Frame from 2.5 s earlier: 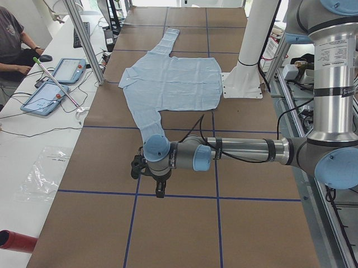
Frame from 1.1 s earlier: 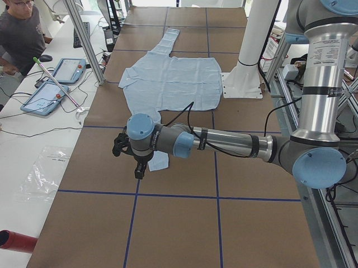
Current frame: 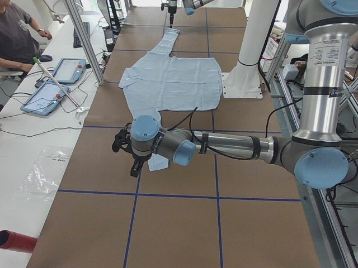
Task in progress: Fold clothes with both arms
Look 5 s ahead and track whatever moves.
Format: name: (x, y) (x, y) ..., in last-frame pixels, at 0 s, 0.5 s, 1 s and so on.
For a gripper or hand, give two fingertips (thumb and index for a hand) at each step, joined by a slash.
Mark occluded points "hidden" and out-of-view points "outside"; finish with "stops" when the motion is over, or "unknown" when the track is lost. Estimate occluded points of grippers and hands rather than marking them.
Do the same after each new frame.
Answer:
dark drinking bottle: hidden hidden hidden hidden (33, 37) (33, 42) (33, 50) (32, 52) (31, 51) (26, 41) (20, 28)
hand on the left: (32, 66)/(31, 70) (34, 64)/(34, 68) (36, 62)/(37, 65) (33, 50)/(38, 54) (29, 38)/(39, 43) (28, 39)/(39, 44) (28, 46)/(38, 52) (28, 49)/(37, 55) (27, 50)/(36, 55) (29, 55)/(35, 60) (32, 62)/(32, 67)
hand on the right: (48, 37)/(51, 39) (76, 25)/(80, 25) (100, 14)/(104, 13) (73, 23)/(77, 23) (46, 32)/(51, 33) (35, 39)/(40, 42) (34, 46)/(39, 49) (33, 48)/(39, 51) (32, 48)/(38, 51) (25, 36)/(26, 37) (15, 21)/(11, 18)
robot's right gripper: (172, 28)/(172, 24) (173, 30)/(174, 26) (174, 31)/(174, 28) (174, 31)/(174, 29) (174, 30)/(174, 30) (174, 31)/(174, 29) (174, 32)/(175, 29) (175, 32)/(175, 30) (174, 30)/(174, 30) (167, 25)/(167, 25) (154, 29)/(154, 29)

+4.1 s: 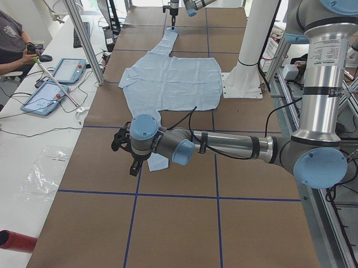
dark drinking bottle: (31, 51) (25, 38) (18, 25) (10, 13) (2, 3) hidden hidden hidden (6, 8) (10, 15) (20, 30)
hand on the left: (26, 50)/(36, 55) (29, 57)/(34, 62) (32, 64)/(32, 68) (33, 65)/(31, 69) (33, 65)/(31, 69) (33, 65)/(31, 69) (33, 65)/(31, 69) (33, 65)/(31, 69) (33, 65)/(31, 69) (32, 63)/(33, 66) (30, 58)/(35, 61)
hand on the right: (32, 47)/(38, 51) (22, 33)/(23, 33) (13, 18)/(8, 14) (8, 11)/(3, 6) (4, 6)/(1, 2) (4, 5)/(0, 2) (3, 3)/(0, 1) (4, 3)/(1, 1) (8, 11)/(4, 7) (13, 19)/(11, 15) (18, 28)/(21, 26)
robot's left gripper: (136, 171)/(144, 153) (136, 172)/(144, 154) (136, 173)/(145, 155) (137, 175)/(145, 157) (137, 176)/(145, 158) (136, 176)/(144, 158) (135, 169)/(140, 151) (149, 163)/(149, 148) (162, 164)/(159, 151) (166, 168)/(163, 157) (167, 168)/(164, 159)
robot's right gripper: (173, 29)/(173, 29) (163, 25)/(163, 25) (152, 32)/(152, 32) (147, 56)/(147, 56) (149, 78)/(149, 78) (146, 86)/(146, 82) (150, 82)/(150, 76) (154, 63)/(154, 56) (160, 45)/(159, 38) (162, 41)/(161, 34) (163, 40)/(162, 34)

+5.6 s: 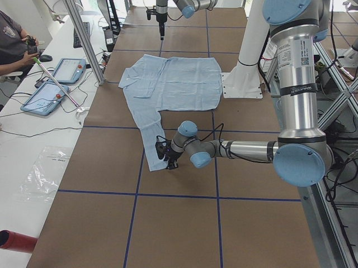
light blue shirt: (167, 91) (167, 91) (167, 91) (167, 91) (167, 89) (167, 87) (168, 85) (170, 83) stops
dark drinking bottle: (32, 47) (32, 46) (32, 45) (32, 35) hidden hidden hidden hidden hidden hidden hidden
hand on the left: (27, 51)/(38, 54) (28, 48)/(38, 51) (28, 45)/(39, 49) (30, 37)/(41, 41) (38, 45)/(42, 48) (42, 51)/(43, 54) (42, 50)/(43, 53) (43, 49)/(44, 52) (45, 42)/(49, 46) (41, 50)/(43, 54) (37, 57)/(37, 61)
hand on the right: (25, 39)/(34, 39) (25, 39)/(34, 39) (26, 39)/(34, 40) (37, 29)/(46, 28) (76, 17)/(82, 16) (101, 9)/(106, 8) (101, 10)/(106, 8) (95, 12)/(99, 11) (55, 22)/(58, 26) (50, 33)/(54, 34) (46, 43)/(49, 43)
robot's left gripper: (167, 168)/(165, 161) (167, 168)/(165, 162) (166, 165)/(166, 163) (165, 159)/(165, 159) (156, 140)/(156, 140) (140, 106)/(140, 105) (142, 71)/(142, 71) (146, 53)/(145, 53) (153, 51)/(153, 51) (158, 62)/(157, 62) (164, 61)/(162, 58)
robot's right gripper: (163, 41)/(162, 34) (163, 41)/(162, 34) (163, 40)/(162, 34) (163, 39)/(162, 33) (167, 34)/(166, 28) (171, 27)/(169, 21) stops

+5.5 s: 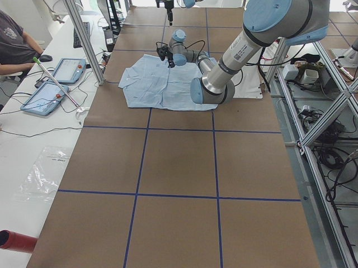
robot's left gripper: (168, 67)/(163, 57) (174, 75)/(170, 65) (182, 75)/(180, 63) (185, 72)/(182, 60) stops
robot's right gripper: (172, 26)/(170, 21) (174, 36)/(174, 32) (188, 48)/(188, 43) (204, 57)/(205, 53) (211, 60)/(210, 55) (214, 62)/(214, 56) (216, 63)/(215, 57) (214, 63)/(214, 57) stops

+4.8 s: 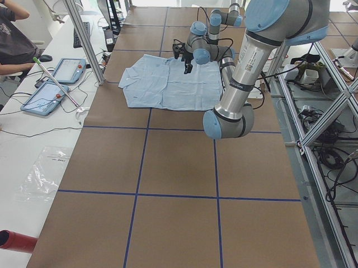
hand on the right: outside outside outside outside (4, 6)/(3, 4) (21, 24)/(22, 23) (38, 43)/(40, 42) (44, 48)/(46, 47) (44, 47)/(47, 46) stops
robot's left gripper: (185, 74)/(182, 62) (185, 74)/(182, 62) (185, 74)/(182, 62) (185, 75)/(183, 63) (192, 90)/(189, 79) (204, 107)/(200, 97) (212, 111)/(208, 102) (213, 110)/(210, 103) (213, 110)/(210, 104) stops

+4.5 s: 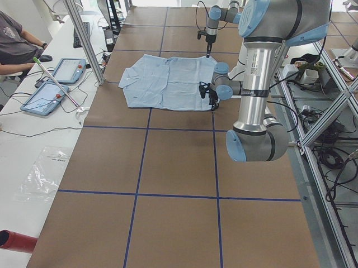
light blue shirt: (171, 83) (171, 83) (171, 83) (170, 83) (169, 82) (167, 82) (163, 82) (159, 82) (156, 82) (153, 82) (150, 82)
robot's left gripper: (212, 111)/(210, 105) (212, 111)/(210, 106) (212, 110)/(211, 107) (211, 107)/(211, 107) (208, 103)/(208, 103) (201, 102)/(201, 102) (198, 101)/(198, 101) (188, 99)/(188, 99) (178, 93)/(178, 93) (163, 93)/(163, 93) (148, 91)/(148, 91)
robot's right gripper: (208, 58)/(208, 58) (208, 58)/(208, 58) (207, 57)/(207, 57) (206, 57)/(206, 57) (201, 55)/(201, 55) (197, 52)/(197, 52) (195, 51)/(195, 51) (187, 45)/(187, 45) (173, 44)/(173, 44) (165, 41)/(165, 41) (158, 42)/(158, 42)

